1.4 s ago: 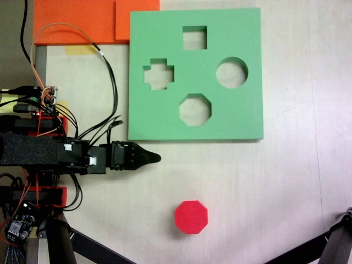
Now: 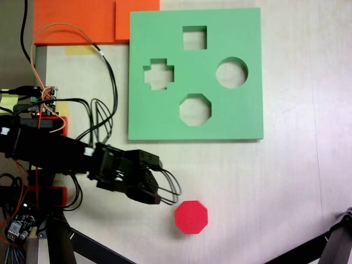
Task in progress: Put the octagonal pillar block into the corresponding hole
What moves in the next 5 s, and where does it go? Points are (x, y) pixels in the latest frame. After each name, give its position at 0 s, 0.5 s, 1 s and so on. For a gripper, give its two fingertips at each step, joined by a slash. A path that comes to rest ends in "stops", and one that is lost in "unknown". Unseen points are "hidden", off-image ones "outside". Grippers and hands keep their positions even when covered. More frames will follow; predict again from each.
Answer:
red octagonal pillar block: (191, 217) (191, 217) (191, 217) (191, 217) (191, 217) (190, 214) (194, 167) (196, 120) (195, 104) stops
gripper: (161, 198)/(161, 177) (177, 232)/(176, 195) (188, 242)/(186, 206) (187, 244)/(186, 209) (191, 241)/(189, 208) (187, 240)/(188, 208) (187, 196)/(185, 164) (194, 127)/(186, 98) (198, 118)/(190, 91) (202, 115)/(193, 87) (201, 116)/(194, 88)

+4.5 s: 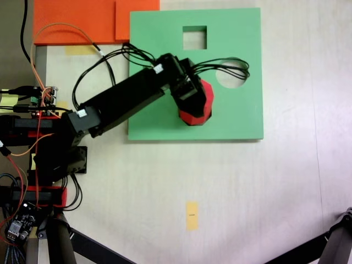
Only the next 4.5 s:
gripper: (202, 115)/(193, 87) (201, 116)/(194, 88) (198, 116)/(193, 88) (195, 118)/(190, 89) (192, 122)/(189, 95) (185, 124)/(173, 91) (180, 137)/(161, 128) (168, 154)/(157, 156) (161, 155)/(148, 158) (161, 155)/(148, 158)

